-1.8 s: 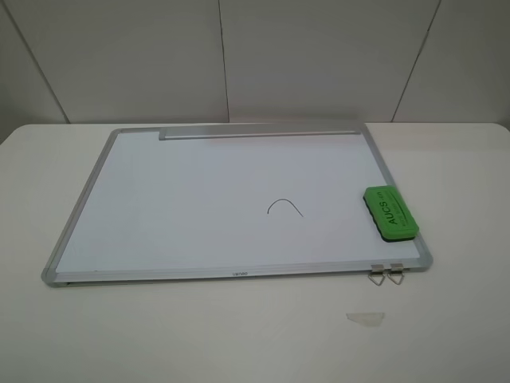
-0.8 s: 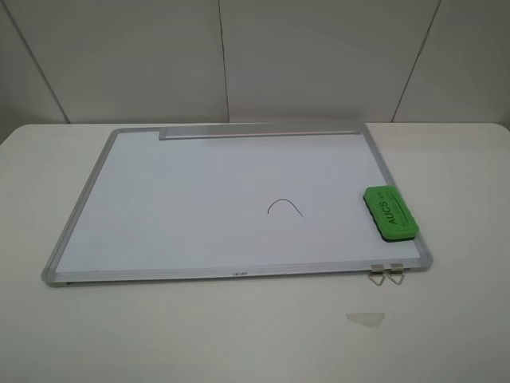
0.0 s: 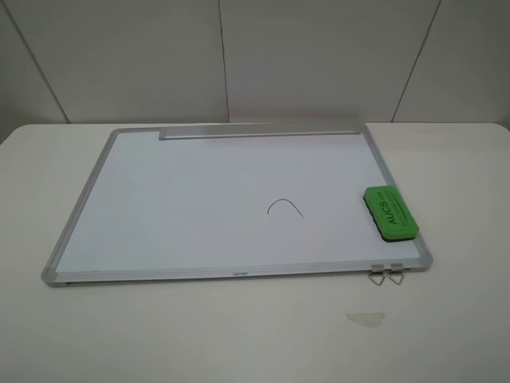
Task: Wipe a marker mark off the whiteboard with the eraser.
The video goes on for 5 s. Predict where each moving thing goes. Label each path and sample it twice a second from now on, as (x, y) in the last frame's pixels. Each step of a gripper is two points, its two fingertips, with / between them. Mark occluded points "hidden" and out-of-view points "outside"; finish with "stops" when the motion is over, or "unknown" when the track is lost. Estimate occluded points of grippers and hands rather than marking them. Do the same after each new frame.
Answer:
black robot gripper: outside outside (455, 190)/(500, 193) (401, 186)/(460, 187) (376, 192)/(425, 189) (367, 210)/(410, 200) (362, 216)/(404, 204) (363, 204)/(408, 194) (364, 203)/(410, 194) (360, 212)/(407, 203) (358, 215)/(405, 205)

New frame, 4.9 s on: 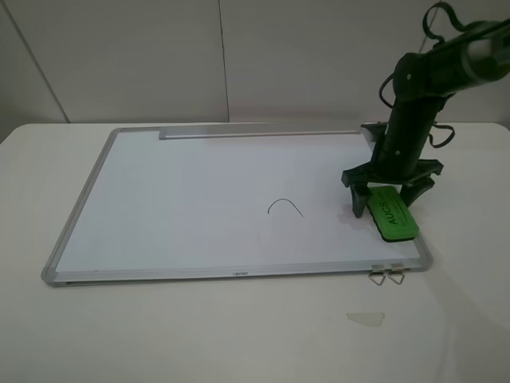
green whiteboard eraser: (390, 213) (391, 213) (391, 212) (353, 187) (299, 204) (282, 219) (298, 205) (322, 184) (278, 196) (247, 203) (261, 192)
black robot gripper: (357, 215)/(405, 205) (363, 215)/(404, 205) (368, 214)/(404, 204) (329, 189)/(363, 177) (277, 207)/(307, 190) (261, 226)/(289, 204) (278, 211)/(307, 191) (303, 187)/(331, 172) (258, 200)/(285, 183) (228, 209)/(255, 190) (243, 198)/(269, 180)

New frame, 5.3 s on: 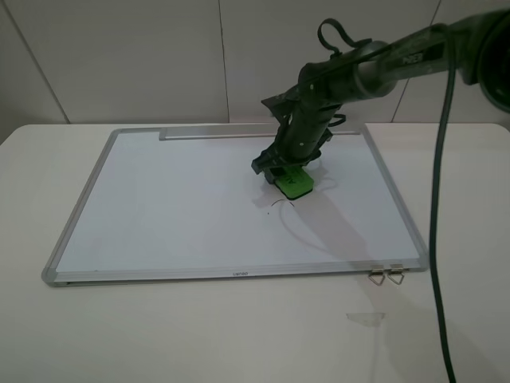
green whiteboard eraser: (288, 177) (245, 197) (261, 188) (279, 184) (278, 188) (258, 200) (240, 208) (246, 196) (269, 181) (279, 178) (286, 179)
black robot gripper: (270, 182)/(296, 166) (226, 203)/(253, 184) (242, 192)/(269, 176) (261, 188)/(288, 172) (260, 193)/(287, 176) (240, 207)/(268, 188) (222, 217)/(251, 196) (227, 202)/(255, 183) (250, 186)/(277, 169) (261, 182)/(288, 166) (267, 182)/(295, 166)

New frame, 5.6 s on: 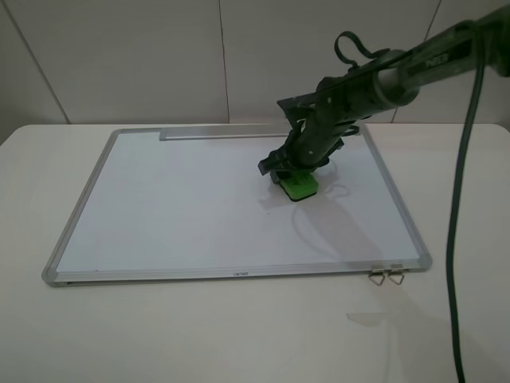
green whiteboard eraser: (294, 180) (352, 185) (373, 201) (385, 219) (390, 226) stops
black robot gripper: (276, 182)/(303, 168) (332, 187)/(362, 174) (349, 203)/(387, 194) (356, 220)/(402, 214) (374, 230)/(426, 228) (418, 207)/(488, 203) outside outside outside outside outside

